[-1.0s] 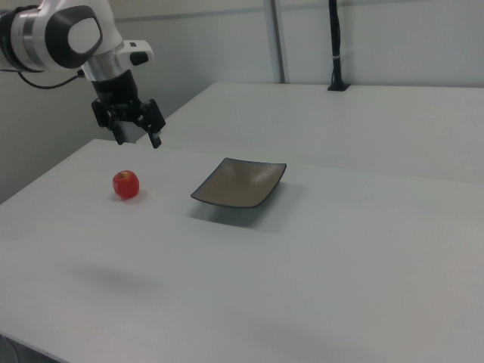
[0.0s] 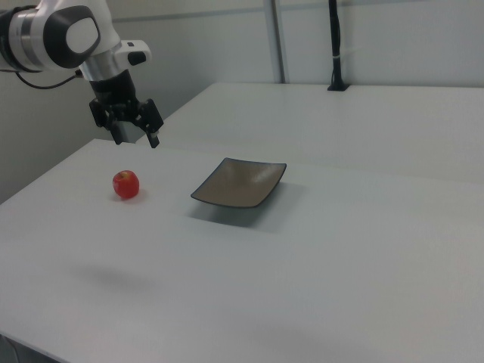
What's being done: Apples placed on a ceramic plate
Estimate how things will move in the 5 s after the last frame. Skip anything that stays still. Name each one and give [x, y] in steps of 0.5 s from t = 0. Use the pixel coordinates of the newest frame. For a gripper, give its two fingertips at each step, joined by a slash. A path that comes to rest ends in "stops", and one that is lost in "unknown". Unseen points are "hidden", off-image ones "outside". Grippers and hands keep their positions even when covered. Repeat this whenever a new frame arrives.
red apple: [126, 185] [126, 185] [126, 185] [126, 185] [126, 185] [126, 185] [126, 185] [126, 183] [126, 181] [126, 179] [126, 149]
gripper: [155, 146]/[123, 143] [143, 143]/[110, 139] [116, 117]/[86, 111] [123, 127]/[96, 121] [127, 149]/[102, 145] [134, 167]/[109, 165] [138, 176]/[114, 177] [140, 180]/[116, 182] [139, 183]/[120, 185] [139, 179]/[121, 180] [133, 136]/[114, 135]

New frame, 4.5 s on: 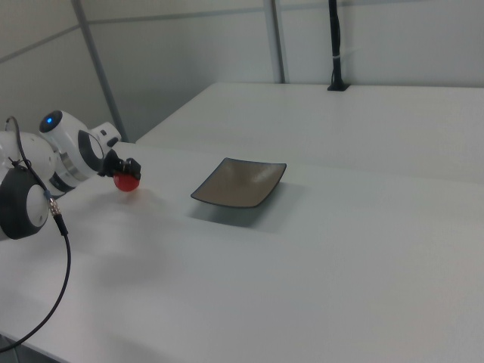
red apple: [126, 178] [126, 147] [127, 117] [169, 134] [208, 151] [234, 168] [238, 178] stops
gripper: [139, 177]/[121, 178] [133, 133]/[114, 132] [141, 117]/[121, 115] [177, 126]/[155, 124] [229, 146]/[207, 146] [249, 169]/[227, 168] [252, 177]/[231, 176] [253, 179]/[230, 178] [248, 163]/[220, 161] [218, 124]/[187, 121] [157, 126]/[124, 119]

